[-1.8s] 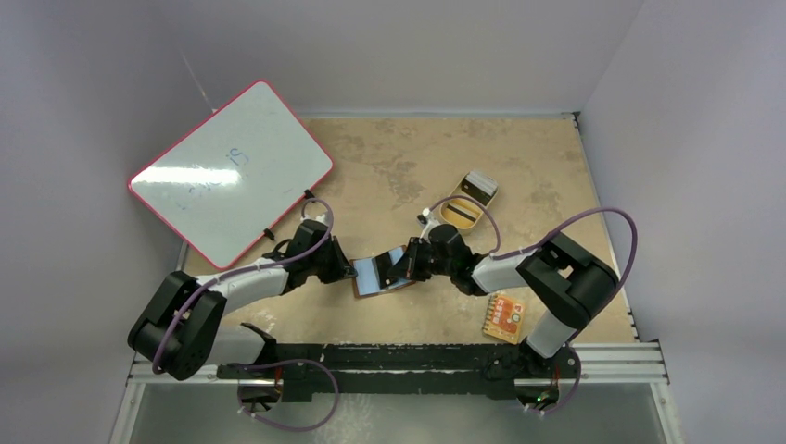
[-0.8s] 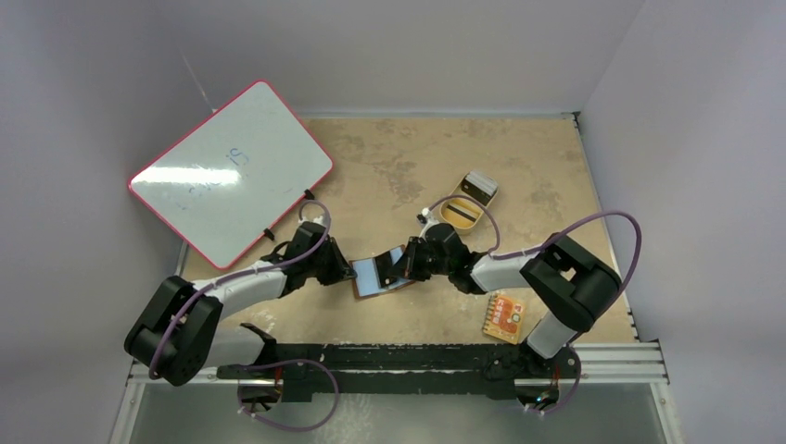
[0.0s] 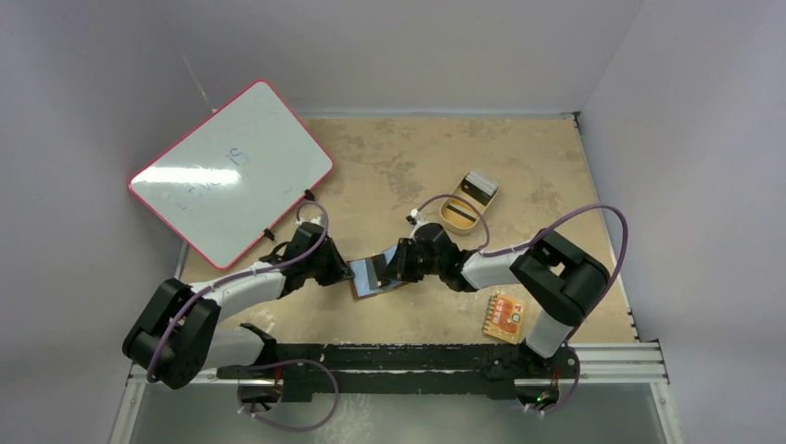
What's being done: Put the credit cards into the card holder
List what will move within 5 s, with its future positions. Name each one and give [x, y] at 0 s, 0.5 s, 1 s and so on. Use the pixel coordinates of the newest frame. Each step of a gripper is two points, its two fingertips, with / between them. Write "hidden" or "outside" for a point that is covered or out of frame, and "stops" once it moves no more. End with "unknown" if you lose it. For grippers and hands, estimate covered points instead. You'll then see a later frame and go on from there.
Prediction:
robot's right gripper: [381, 276]/[383, 276] [387, 279]/[389, 279] [393, 274]/[393, 274] [394, 277]/[394, 277] [391, 279]/[392, 279] [388, 280]/[388, 280] [385, 278]/[394, 278] [382, 278]/[391, 276] [381, 276]/[395, 274] [382, 270]/[401, 267] [376, 266]/[390, 264]

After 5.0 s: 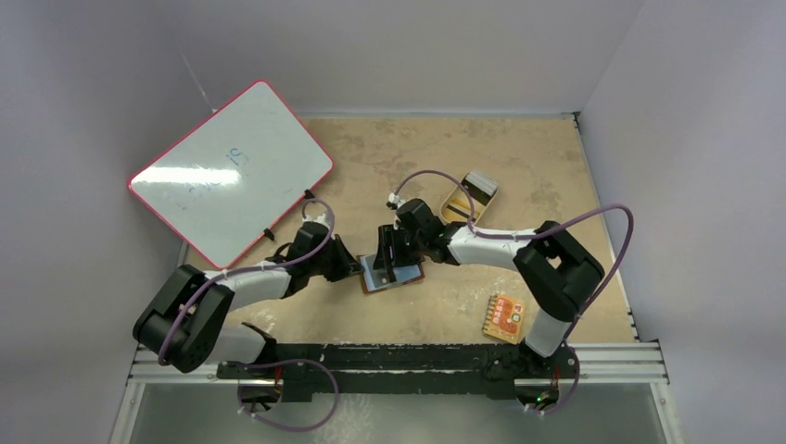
black credit card: [475, 191] [475, 191] [475, 191] hidden hidden hidden hidden hidden hidden hidden [448, 184]
robot's left gripper: [362, 268]/[364, 268] [362, 270]/[366, 268] [366, 269]/[367, 269] [356, 259]/[367, 254] [343, 251]/[362, 245] [337, 255]/[357, 249] [337, 256]/[357, 250] [337, 255]/[358, 249] [337, 255]/[358, 248] [338, 255]/[358, 249] [356, 239]/[372, 231]
robot's right gripper: [375, 266]/[389, 264] [372, 271]/[385, 270] [379, 254]/[397, 249] [436, 202]/[459, 194] [471, 195]/[491, 183] [473, 188]/[492, 174] [476, 186]/[489, 176] [480, 180]/[489, 173] [482, 180]/[484, 179] [477, 181]/[477, 181] [451, 180]/[451, 180]

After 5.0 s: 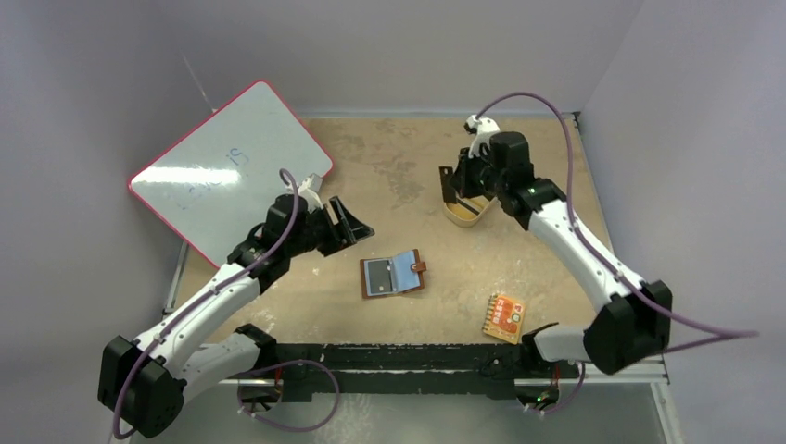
black credit card: [448, 184] [418, 205] [394, 224] [385, 242] [379, 264] [379, 271] [380, 274] stops
robot's left gripper: [357, 239]/[373, 231] [380, 214]/[386, 207] [386, 215]/[387, 213] [377, 234]/[378, 234] [373, 256]/[374, 255] [375, 264]/[376, 263] [378, 266]/[378, 265] stops
robot's right gripper: [450, 181]/[450, 181] [418, 211]/[418, 211] [397, 218]/[397, 218] [407, 230]/[415, 231] [412, 263]/[418, 263] [417, 268]/[419, 268] stops

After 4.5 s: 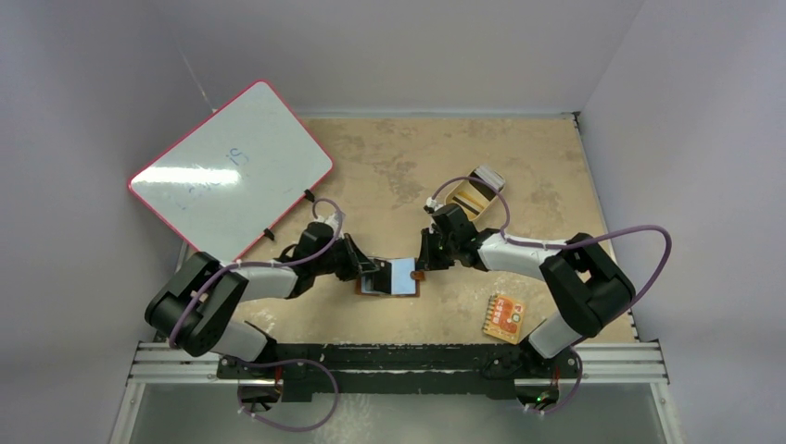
black credit card: [381, 277] [383, 277] [385, 277] [385, 276] [382, 275] [384, 275] [389, 274] [392, 274] [395, 274] stops
robot's left gripper: [378, 268]/[379, 268] [379, 269]/[380, 269] [383, 267]/[384, 266] [380, 265]/[386, 263] [375, 265]/[385, 262] [377, 267]/[388, 264] [386, 266]/[396, 263] [391, 264]/[402, 262] stops

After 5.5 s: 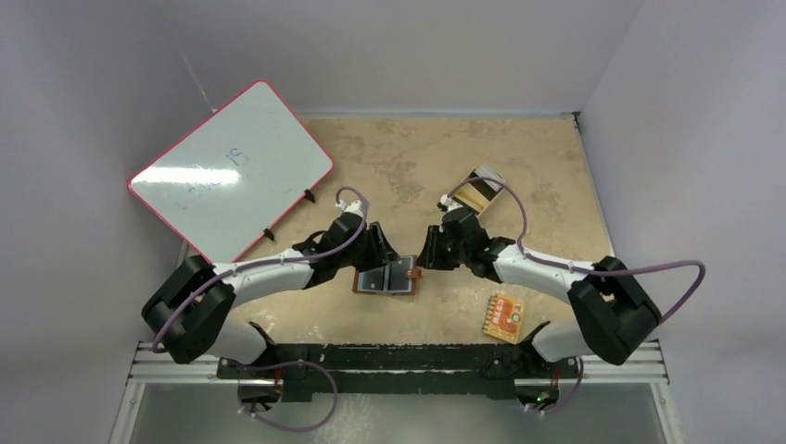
black credit card: [399, 276] [399, 277] [399, 276] [401, 276] [404, 275] [406, 272] [406, 272] [405, 271] [402, 269] [394, 269] [381, 270]
robot's left gripper: [386, 261]/[398, 257] [364, 258]/[378, 254] [351, 263]/[363, 259] [353, 273]/[365, 269] [366, 274]/[368, 273] stops
robot's right gripper: [417, 262]/[424, 262] [403, 261]/[415, 262] [388, 277]/[403, 278] [394, 275]/[412, 276] [395, 272]/[413, 273] [394, 276]/[413, 277] [394, 276]/[416, 277] [394, 272]/[417, 274] [392, 269]/[417, 269] [383, 270]/[405, 269] [369, 264]/[386, 264]

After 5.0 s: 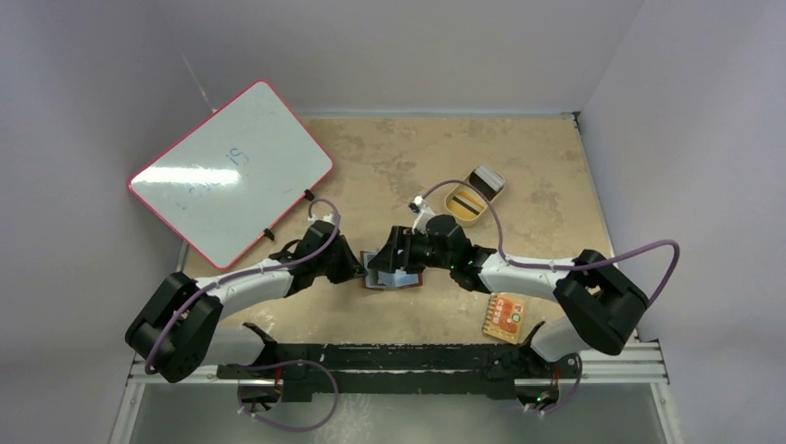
black credit card: [483, 185] [483, 185] hidden hidden hidden hidden hidden hidden hidden [460, 180] [407, 235]
robot's right gripper: [369, 264]/[387, 264] [390, 232]/[410, 230] [448, 169]/[472, 164] [476, 179]/[493, 171] [483, 178]/[494, 172] [486, 177]/[494, 172] [487, 176]/[491, 174] [487, 171]/[489, 169] [479, 173]/[479, 173] [462, 169]/[462, 169] [412, 229]/[412, 229]

